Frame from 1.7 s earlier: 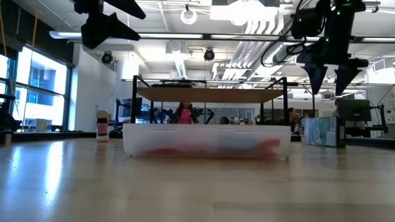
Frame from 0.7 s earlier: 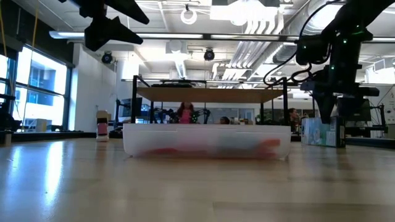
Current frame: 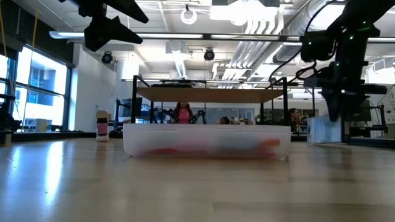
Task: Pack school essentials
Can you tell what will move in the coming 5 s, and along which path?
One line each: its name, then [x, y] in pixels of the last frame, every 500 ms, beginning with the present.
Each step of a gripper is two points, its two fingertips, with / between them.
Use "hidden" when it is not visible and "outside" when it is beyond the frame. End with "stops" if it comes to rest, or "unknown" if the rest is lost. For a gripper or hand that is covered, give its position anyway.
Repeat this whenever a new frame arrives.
green and yellow crayon box: [328, 129] [321, 100] [311, 68] [286, 36] [255, 37] [234, 40] [224, 61] [217, 89] [216, 111] [220, 120] [229, 125]
robot's left gripper: [142, 34]/[148, 15] [143, 34]/[148, 15] [143, 34]/[148, 15] [142, 33]/[146, 13] [137, 35]/[140, 14] [113, 48]/[111, 26] [110, 55]/[107, 36] stops
robot's right gripper: [333, 121]/[342, 122] [330, 104]/[338, 107] [316, 59]/[323, 62] [294, 27]/[300, 31] [267, 28]/[272, 33] [248, 29]/[252, 32] [243, 55]/[245, 54] [237, 81]/[236, 76] [237, 105]/[235, 97] [238, 113]/[238, 106] [245, 123]/[244, 113]

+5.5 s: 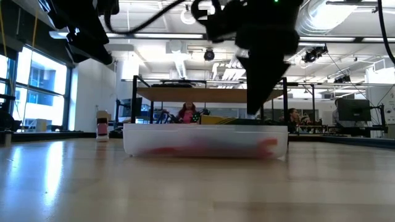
green and yellow crayon box: [237, 130] [237, 130] [237, 130] [237, 130] [237, 130] [237, 130] [237, 130] [233, 129] [213, 126] [178, 125] [95, 125]
translucent pencil case with orange lid: [206, 141] [206, 141] [206, 141] [206, 141] [206, 141] [206, 141] [205, 141] [201, 141] [175, 140] [125, 141] [75, 145]
robot's left gripper: [110, 55]/[107, 36] [111, 51]/[108, 31] [109, 51]/[109, 33] [108, 74]/[111, 59] [133, 57]/[126, 41] [146, 94]/[140, 85] [154, 117]/[148, 112] [146, 128]/[141, 126] [106, 128]/[99, 127] outside outside
robot's right gripper: [252, 115]/[254, 109] [243, 62]/[253, 61] [258, 24]/[271, 29] [271, 15]/[284, 23] [261, 21]/[269, 33] [258, 28]/[267, 39] [259, 29]/[269, 39] stops

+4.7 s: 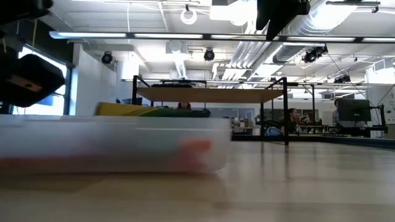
green and yellow crayon box: [152, 126] [69, 125] [40, 125] [20, 125] [12, 125] stops
translucent pencil case with orange lid: [105, 144] [62, 146] [50, 145] [39, 144] stops
robot's right gripper: [260, 31]/[270, 40] [261, 31]/[270, 40] [261, 31]/[270, 40] [259, 32]/[269, 41] [258, 33]/[268, 41] [242, 27]/[253, 37] [190, 36]/[199, 50] [168, 77]/[177, 86] [153, 93]/[163, 101] [142, 106]/[154, 113] [139, 127]/[152, 133]

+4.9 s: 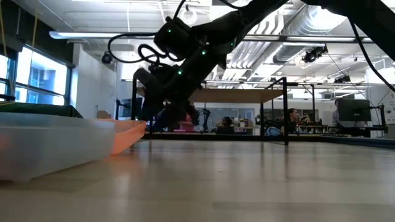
green and yellow crayon box: [12, 125] [15, 125] [9, 125] [6, 125] [9, 125] [14, 125] [33, 125] hidden hidden hidden hidden
translucent pencil case with orange lid: [36, 144] [39, 144] [36, 144] [36, 140] [41, 134] [47, 128] [62, 116] [109, 129] [125, 129] stops
robot's left gripper: outside outside outside outside outside outside outside outside outside [6, 51]/[8, 48] [12, 47]/[13, 44]
robot's right gripper: [138, 124]/[151, 130] [138, 130]/[151, 136] [137, 130]/[150, 137] [137, 115]/[148, 124] [126, 96]/[137, 108] [118, 86]/[131, 98] [110, 62]/[123, 78] [114, 70]/[128, 83] [120, 75]/[133, 86] [132, 97]/[144, 104] [138, 115]/[152, 121]

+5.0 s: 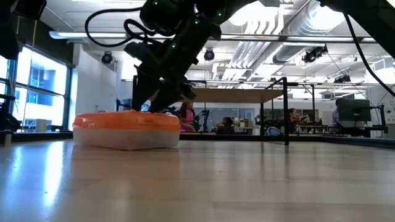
translucent pencil case with orange lid: [127, 130] [130, 130] [129, 130] [131, 130] [135, 129] [143, 129] [145, 129] [133, 130] [119, 130] [108, 130] [99, 129]
robot's left gripper: [12, 47]/[13, 44] [10, 54]/[10, 52] [51, 56]/[52, 54] [80, 58]/[80, 56] [90, 89]/[90, 88] [95, 104]/[94, 103] [92, 103]/[91, 102] [73, 101]/[73, 100] [45, 95]/[44, 93] [40, 89]/[39, 86] [42, 89]/[41, 86]
robot's right gripper: [138, 115]/[152, 121] [140, 114]/[156, 123] [137, 107]/[158, 123] [120, 78]/[145, 98] [141, 84]/[170, 102] [182, 82]/[208, 97] [200, 100]/[226, 111] [215, 121]/[238, 125] [217, 125]/[234, 125] [217, 126]/[233, 125] [233, 88]/[250, 91]

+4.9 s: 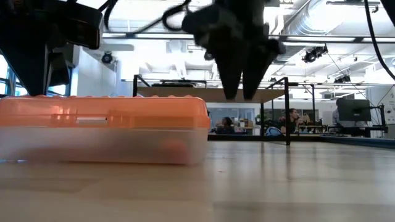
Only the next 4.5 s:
robot's left gripper: [42, 89]/[40, 86] [44, 88]/[43, 86] [47, 88]/[46, 85] [48, 89]/[46, 87] [44, 92]/[42, 90] [32, 87]/[30, 84] [39, 72]/[38, 69] [59, 19]/[58, 14] outside outside
robot's right gripper: [234, 101]/[250, 101] [183, 45]/[197, 58] [178, 69]/[178, 70] [174, 97]/[174, 97] [172, 108]/[172, 108] [175, 110]/[175, 110] [178, 82]/[178, 82] [190, 43]/[190, 43] [219, 21]/[219, 21] [254, 33]/[254, 33]

